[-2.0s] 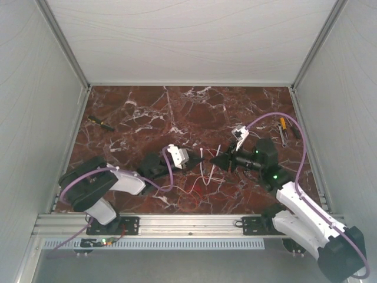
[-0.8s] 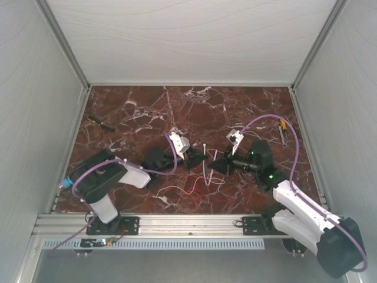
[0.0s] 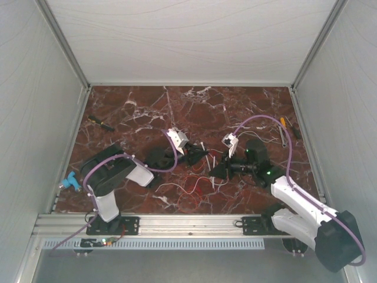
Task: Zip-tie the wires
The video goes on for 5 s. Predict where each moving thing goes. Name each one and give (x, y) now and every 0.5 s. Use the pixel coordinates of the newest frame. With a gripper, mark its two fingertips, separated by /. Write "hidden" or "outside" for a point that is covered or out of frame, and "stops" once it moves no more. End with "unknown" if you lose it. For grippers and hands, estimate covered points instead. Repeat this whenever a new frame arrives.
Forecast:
robot's left gripper: (208, 149)/(209, 151) (207, 147)/(209, 151) (205, 144)/(208, 148) (208, 140)/(211, 143) (195, 131)/(205, 135) (200, 139)/(205, 138) (204, 134)/(208, 132) (206, 130)/(207, 130) (207, 130)/(207, 130) (214, 133)/(214, 133) (212, 137)/(212, 137)

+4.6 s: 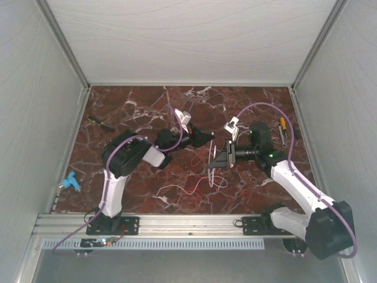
robot's right gripper: (209, 166)/(209, 166) (207, 165)/(207, 165) (204, 154)/(204, 154) (205, 151)/(205, 151) (207, 153)/(207, 153) (210, 159)/(210, 159) (210, 161)/(210, 161) (208, 156)/(208, 156) stops

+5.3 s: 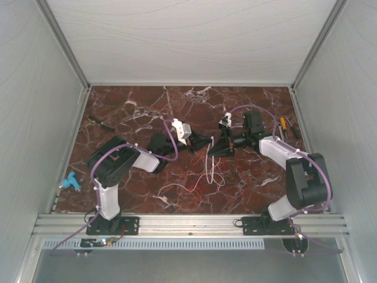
white zip tie: (210, 161) (210, 160) (210, 160) (210, 159) (210, 159) (210, 158) (211, 157) (213, 156) (214, 155) stops
robot's right gripper: (208, 155)/(208, 155) (208, 155)/(208, 155) (208, 155)/(208, 155) (208, 152)/(208, 152) (209, 152)/(209, 152) (209, 152)/(209, 152) (209, 150)/(209, 150) (212, 149)/(212, 149) (212, 147)/(212, 147) (210, 143)/(210, 143) (210, 140)/(210, 140)

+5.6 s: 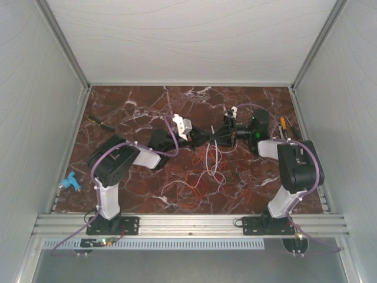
white zip tie: (212, 152) (212, 152) (212, 153) (212, 154) (212, 154) (211, 156) (210, 160) stops
robot's left gripper: (216, 135)/(216, 135) (216, 136)/(216, 136) (216, 137)/(216, 137) (216, 138)/(216, 138) (216, 138)/(216, 138) (216, 142)/(216, 142) (216, 145)/(216, 145) (216, 145)/(216, 145) (216, 144)/(216, 144) (216, 144)/(216, 144) (217, 146)/(217, 146)
robot's right gripper: (210, 139)/(210, 141) (218, 141)/(218, 150) (223, 131)/(225, 137) (209, 131)/(210, 132) (208, 131)/(208, 131) (206, 118)/(206, 118) (210, 126)/(211, 130) (209, 137)/(209, 137) (208, 140)/(208, 140) (208, 137)/(208, 137) (207, 130)/(207, 130)

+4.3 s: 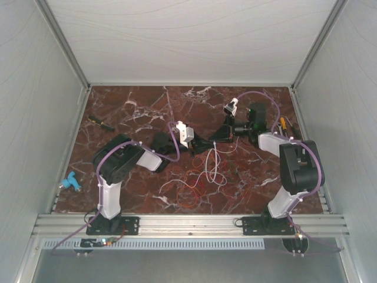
robot's left gripper: (216, 145)/(216, 145) (216, 144)/(216, 144) (217, 148)/(217, 148) (217, 147)/(217, 147) (216, 145)/(216, 145) (216, 146)/(216, 146) (216, 146)/(216, 146) (216, 148)/(216, 148) (214, 144)/(216, 153) (201, 136)/(209, 152) (188, 122)/(201, 130)
robot's right gripper: (208, 140)/(208, 140) (207, 133)/(207, 133) (206, 124)/(206, 124) (214, 129)/(220, 133) (211, 148)/(215, 148) (212, 141)/(217, 140) (213, 143)/(215, 143) (213, 145)/(213, 145) (215, 148)/(215, 148) (215, 147)/(215, 147) (213, 144)/(213, 144)

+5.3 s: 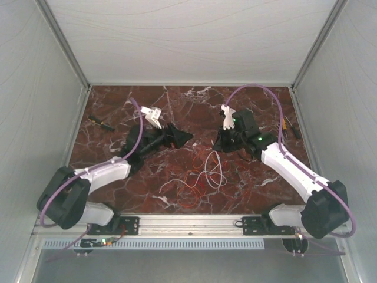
white zip tie: (214, 166) (214, 167) (213, 166) (213, 166) (214, 166) (214, 166) (215, 167) (214, 166) (211, 160) (206, 154) (199, 147)
robot's left gripper: (180, 132)/(192, 133) (187, 137)/(194, 132) (202, 144)/(208, 139) (206, 143)/(210, 140) (212, 141)/(213, 139) (214, 143)/(214, 143) (213, 142)/(213, 142) (207, 136)/(207, 136) (195, 129)/(195, 129) (185, 120)/(185, 120) (171, 106)/(171, 106)
robot's right gripper: (213, 148)/(213, 148) (212, 147)/(212, 147) (211, 147)/(211, 147) (211, 147)/(211, 147) (210, 147)/(210, 147) (212, 147)/(212, 147) (212, 147)/(212, 147) (212, 153)/(212, 153) (213, 160)/(213, 160) stops

